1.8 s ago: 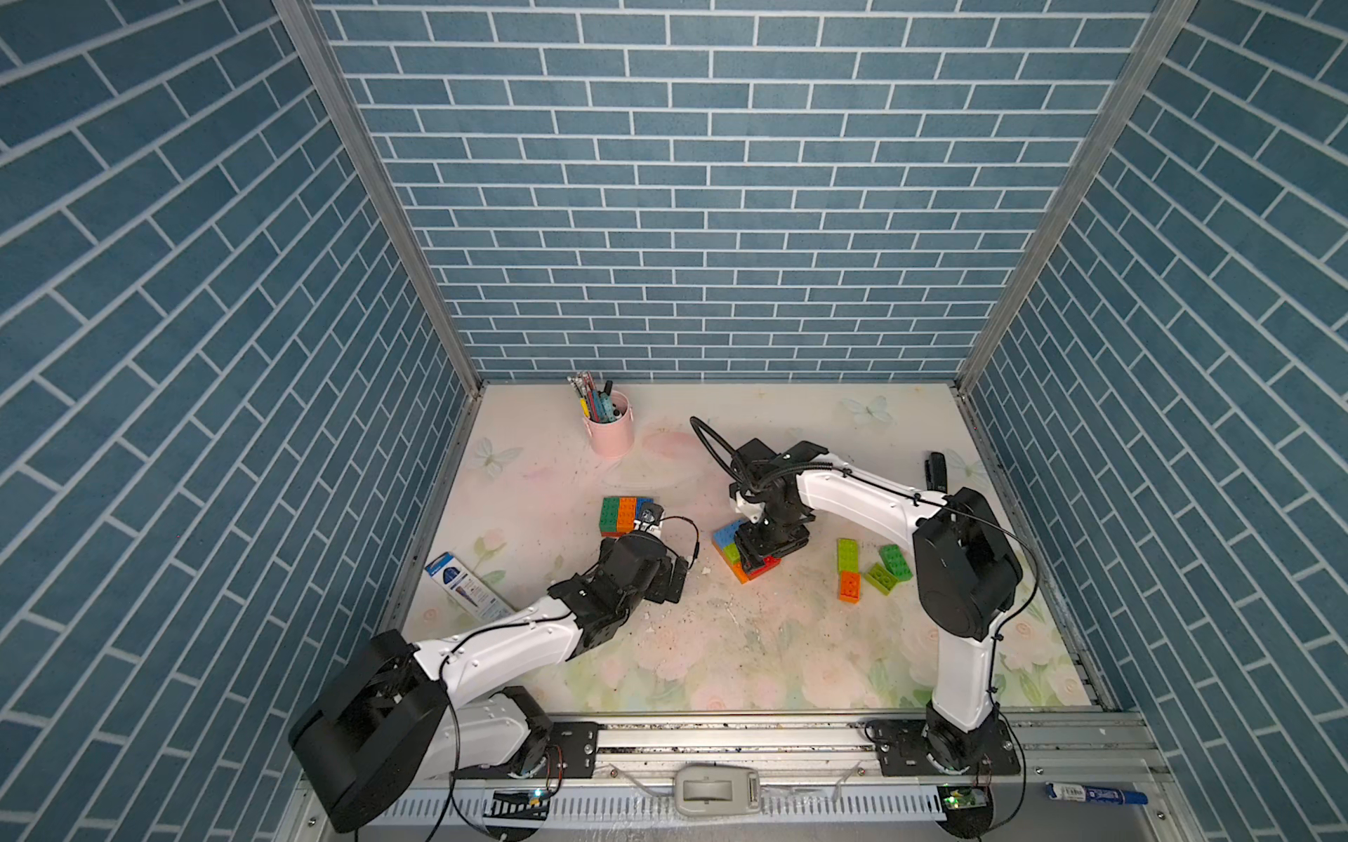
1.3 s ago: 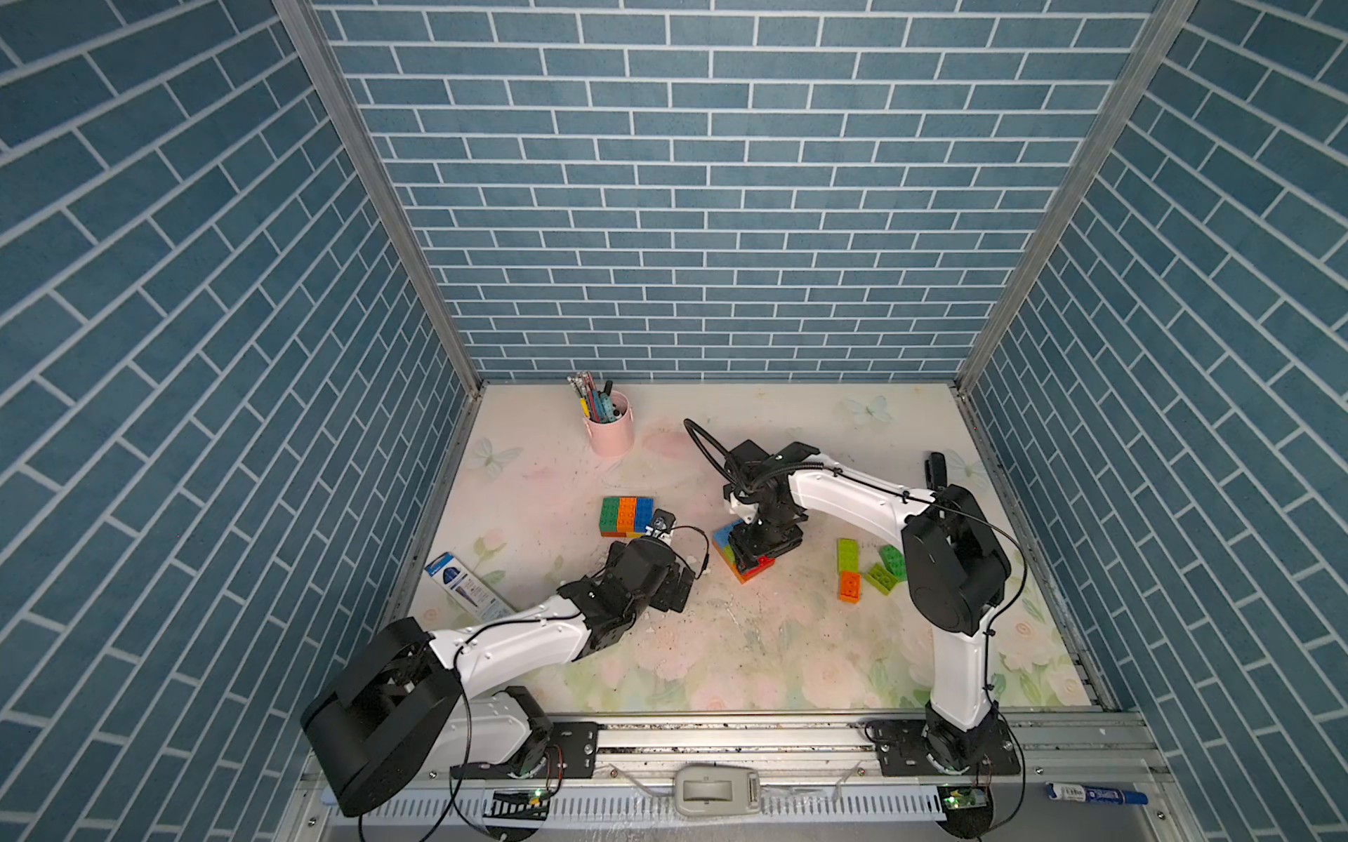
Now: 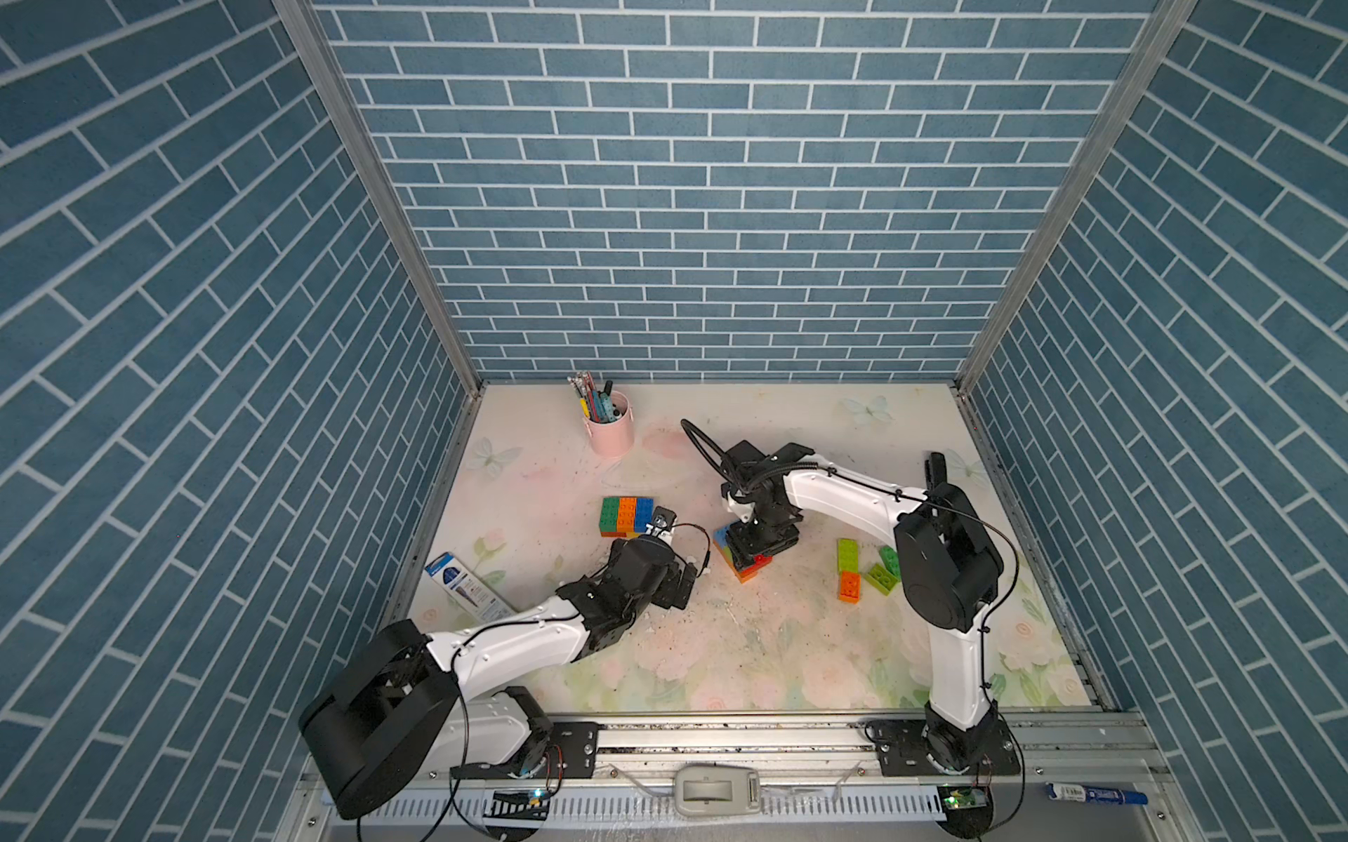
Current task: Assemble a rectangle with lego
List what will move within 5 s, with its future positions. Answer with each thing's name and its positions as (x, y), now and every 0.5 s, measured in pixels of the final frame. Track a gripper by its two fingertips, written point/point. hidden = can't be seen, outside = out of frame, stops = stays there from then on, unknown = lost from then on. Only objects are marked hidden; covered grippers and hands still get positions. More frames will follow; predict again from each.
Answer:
red lego brick: (754, 556) (753, 556) (752, 556) (752, 556) (752, 556) hidden hidden (741, 539) (739, 530) (727, 518) (727, 519)
blue, lime and orange lego assembly: (737, 549) (737, 549) (737, 549) (737, 549) (737, 549) (737, 548) (733, 539) (727, 528) (720, 526) (710, 522) (710, 523)
robot's left gripper: (642, 548)/(691, 567) (639, 550)/(688, 569) (638, 550)/(686, 570) (635, 546)/(685, 566) (631, 545)/(681, 564) (621, 508)/(674, 517) (607, 510)/(660, 514) stops
robot's right gripper: (739, 567)/(766, 554) (739, 568)/(767, 554) (739, 571)/(767, 558) (736, 570)/(768, 554) (736, 572)/(776, 552) (745, 563)/(782, 577) (724, 558)/(752, 583) (721, 525)/(750, 546) (716, 518)/(747, 532) (701, 506)/(732, 517) (694, 508)/(725, 518)

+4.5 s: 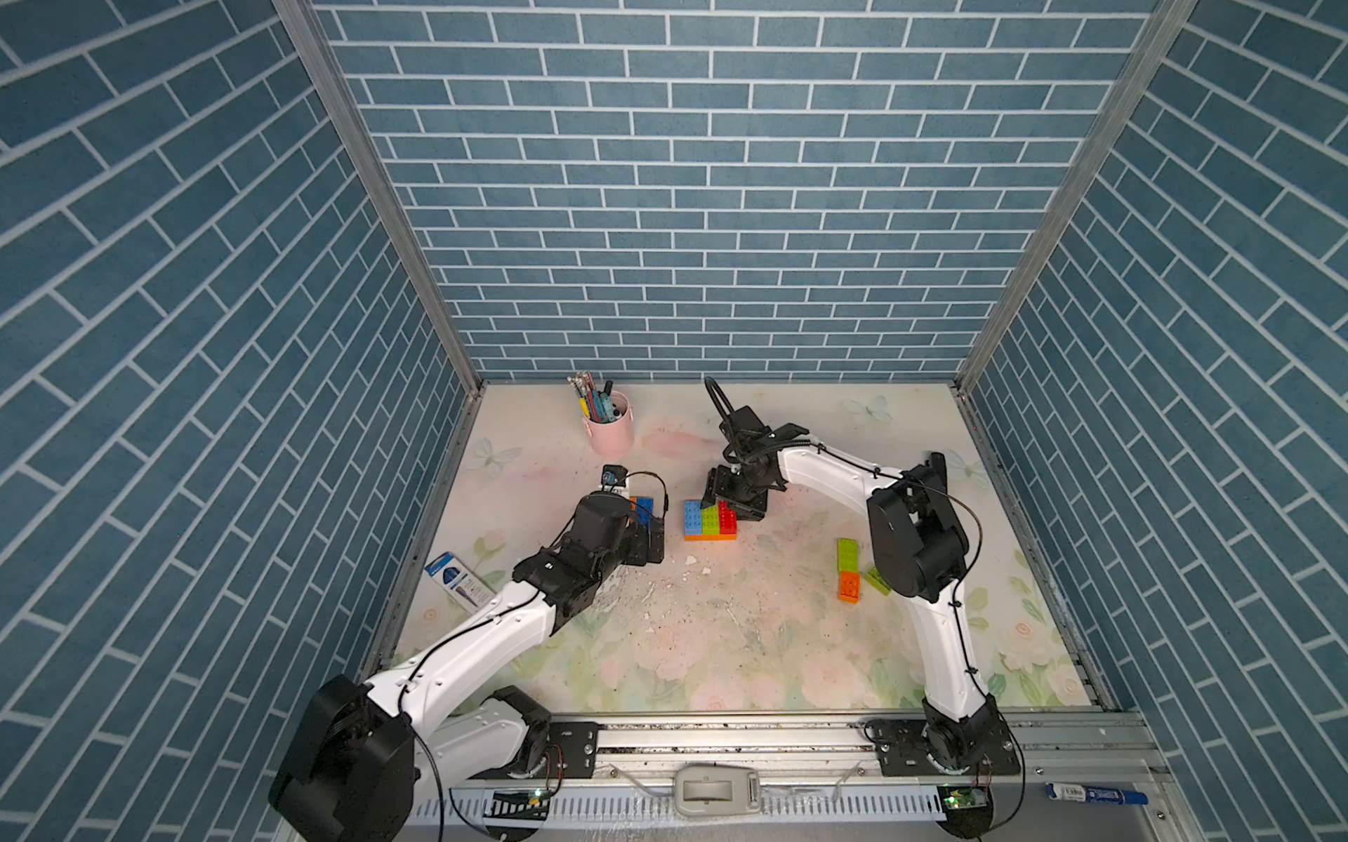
red lego brick: (727, 518) (727, 519) (727, 520) (727, 520) (725, 526) (722, 541) (723, 550) (725, 555) (727, 560) stops
blue, lime and orange lego assembly: (710, 522) (710, 523) (710, 524) (710, 524) (708, 529) (704, 545) (705, 552) (709, 554) (712, 556) (712, 560) (711, 568)
robot's left gripper: (611, 518)/(662, 523) (613, 519)/(664, 523) (615, 522)/(664, 526) (614, 526)/(662, 529) (613, 528)/(661, 530) (612, 530)/(661, 532) (609, 535)/(655, 536) (640, 518)/(685, 519) (686, 526)/(725, 528) (699, 529)/(725, 530) (690, 554)/(713, 553)
robot's right gripper: (701, 506)/(732, 517) (694, 508)/(725, 518) (711, 495)/(744, 501) (689, 506)/(716, 509) (685, 517)/(711, 519) (682, 532)/(708, 532) (684, 556)/(713, 552) (734, 529)/(772, 544) (713, 541)/(737, 571) (712, 546)/(733, 572) (719, 559)/(739, 572)

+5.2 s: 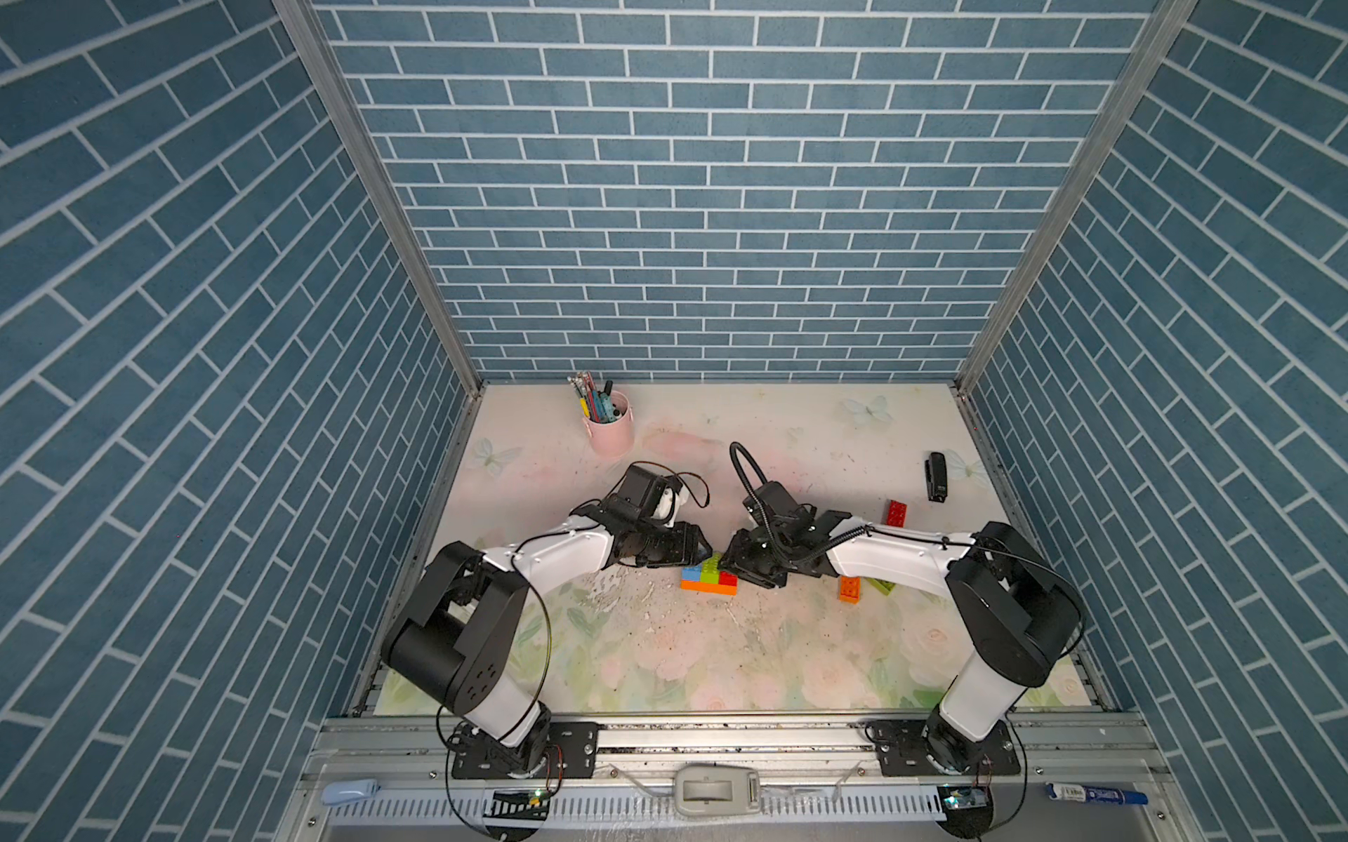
red lego brick: (729, 570) (729, 583) (731, 585) (715, 582) (699, 579) (696, 585) (691, 589) (673, 589) (650, 586) (644, 585) hidden
blue, lime and orange lego assembly: (710, 573) (708, 581) (712, 583) (697, 585) (682, 587) (676, 591) (670, 593) (653, 591) (631, 588) stops
robot's left gripper: (687, 555)/(712, 554) (672, 566)/(700, 563) (671, 599)/(695, 596) (673, 582)/(697, 579) (596, 540)/(634, 536) (606, 576)/(641, 571) (615, 589)/(648, 583) (585, 549)/(623, 542) (561, 547)/(602, 541) (592, 523)/(643, 529) (731, 551)/(772, 586)
robot's right gripper: (719, 566)/(737, 575) (720, 581)/(741, 584) (723, 583)/(741, 584) (717, 577)/(733, 579) (690, 575)/(708, 576) (689, 595)/(710, 594) (688, 606)/(710, 604) (666, 601)/(687, 598) (634, 599)/(656, 596) (733, 535)/(764, 537) (841, 576)/(877, 584)

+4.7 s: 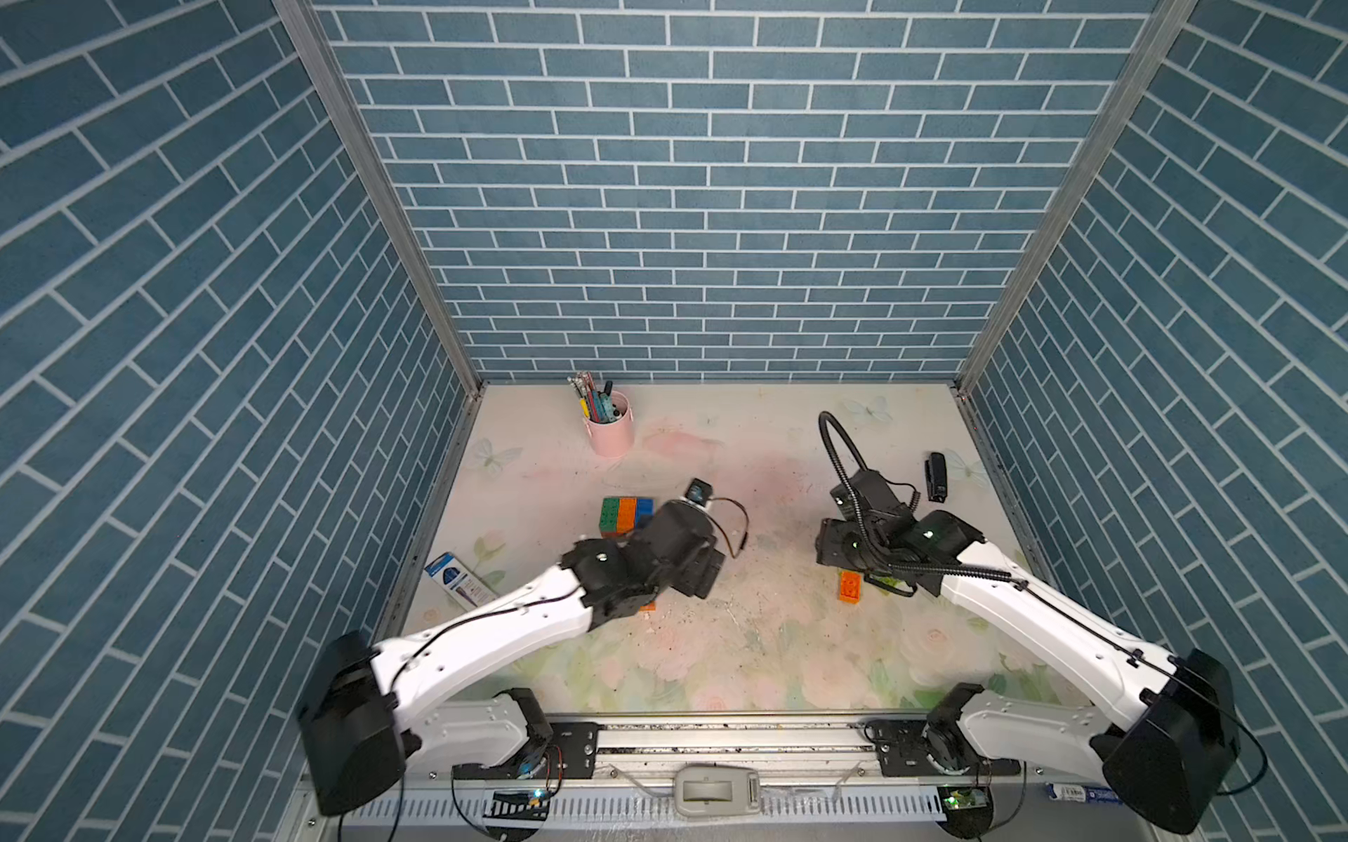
small orange lego brick: (849, 587) (849, 587) (829, 567) (792, 528) (769, 503) (763, 504) (754, 505) hidden hidden (760, 563) (758, 562)
robot's left gripper: (668, 531)/(715, 557) (743, 543)/(782, 579) (728, 532)/(759, 545) (737, 522)/(776, 546) (761, 513)/(779, 522) (765, 516)/(775, 520) (754, 526)/(765, 534) (745, 557)/(752, 569) (736, 552)/(755, 593) (639, 496)/(685, 515) (637, 513)/(681, 522)
robot's right gripper: (817, 543)/(851, 550) (834, 577)/(866, 585) (833, 585)/(848, 589) (767, 512)/(774, 520) (763, 506)/(769, 516) (762, 505)/(768, 515) (824, 514)/(835, 534) (849, 517)/(860, 537) (850, 523)/(862, 541) (799, 540)/(820, 551) (754, 537)/(783, 540)

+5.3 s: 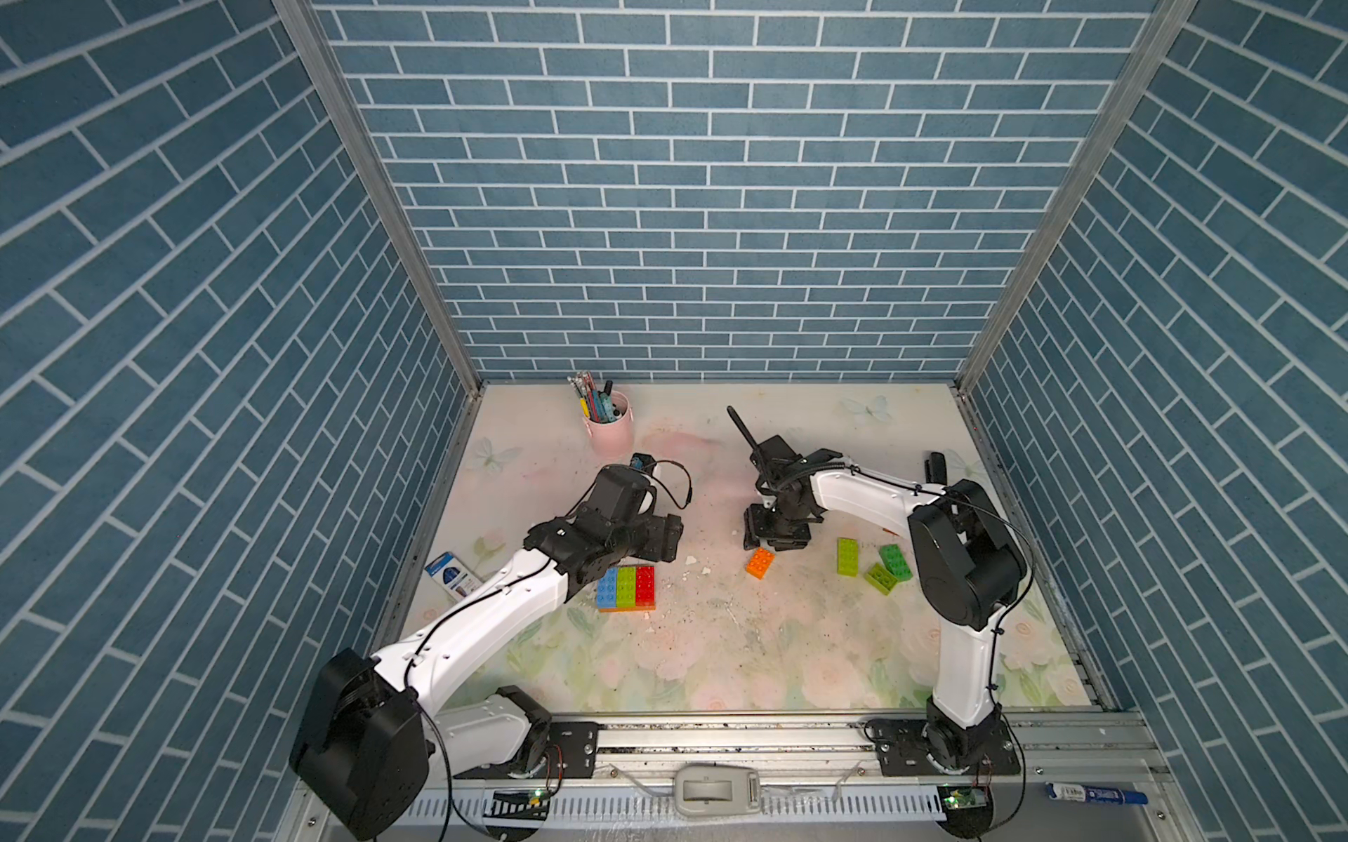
small lime lego brick: (880, 577) (880, 577) (880, 577) (880, 577) (880, 577) (880, 577) (879, 574) hidden hidden hidden (761, 588)
robot's left gripper: (639, 520)/(681, 529) (638, 521)/(680, 530) (619, 519)/(662, 523) (610, 517)/(652, 519) (617, 519)/(658, 521) (719, 526)/(759, 560) (752, 541)/(788, 579) (742, 534)/(779, 568) (680, 508)/(722, 527) (676, 514)/(717, 529) (666, 513)/(708, 527)
robot's right gripper: (745, 547)/(773, 548) (725, 586)/(755, 586) (726, 591)/(752, 570) (735, 584)/(745, 574) (747, 563)/(768, 542) (851, 555)/(884, 551) (859, 580)/(890, 575) (866, 579)/(877, 578) (776, 584)/(786, 585) (756, 600)/(774, 610) (766, 586)/(794, 586)

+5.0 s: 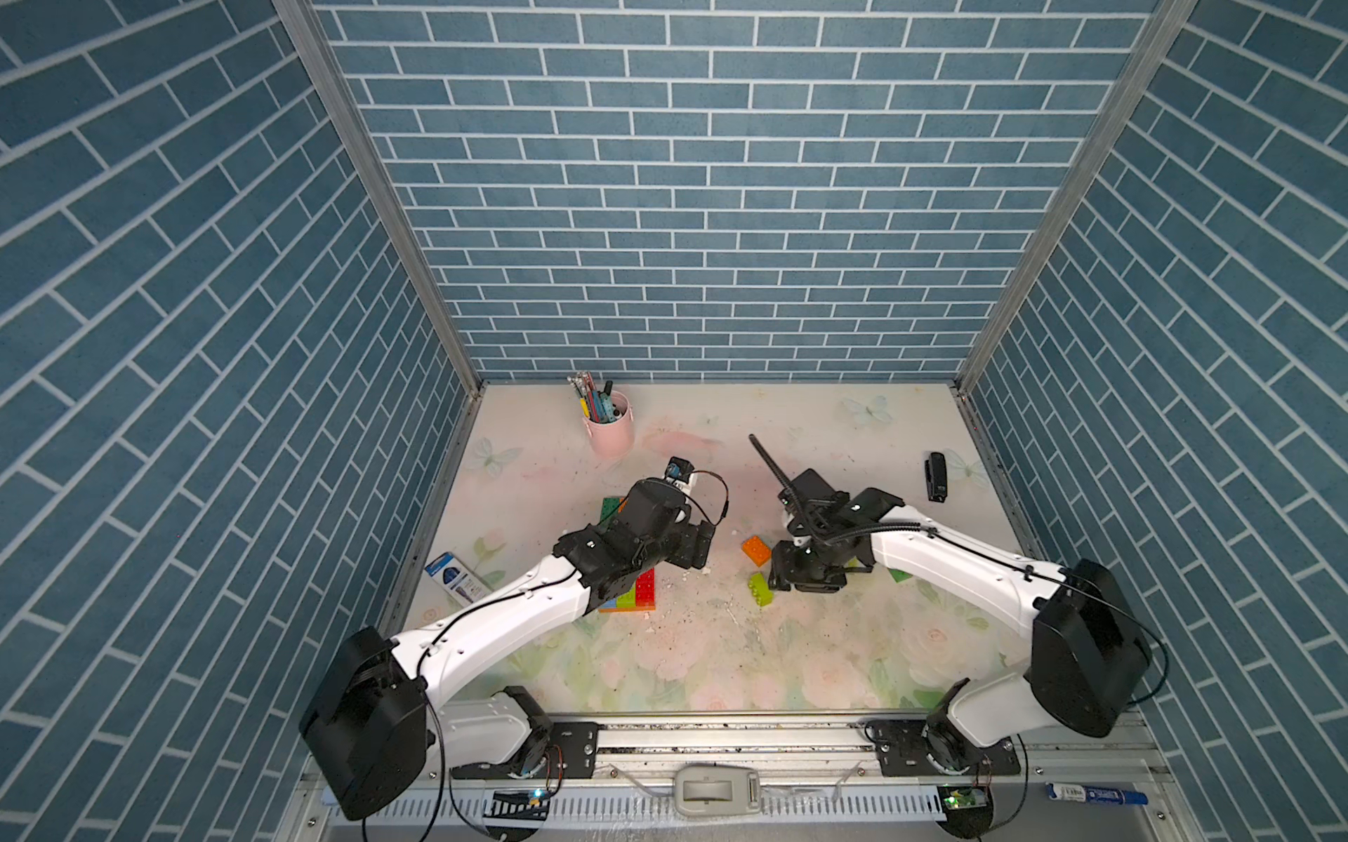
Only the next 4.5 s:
small lime lego brick: (760, 587) (764, 587) (773, 554) (761, 548) (754, 551) (780, 588) (785, 615) (786, 617) (786, 639) (786, 652)
robot's left gripper: (671, 514)/(713, 529) (632, 524)/(671, 528) (708, 568)/(750, 580) (738, 558)/(761, 560) (739, 552)/(754, 553) (762, 597)/(777, 606) (749, 601)/(774, 627) (659, 533)/(694, 545) (644, 528)/(680, 539) (644, 528)/(680, 538)
robot's right gripper: (770, 586)/(798, 587) (752, 592)/(768, 587) (765, 544)/(774, 547) (744, 541)/(751, 547) (740, 537)/(751, 549) (811, 541)/(828, 560) (824, 576)/(839, 585) (768, 591)/(786, 594) (767, 644)/(801, 642) (775, 650)/(803, 642)

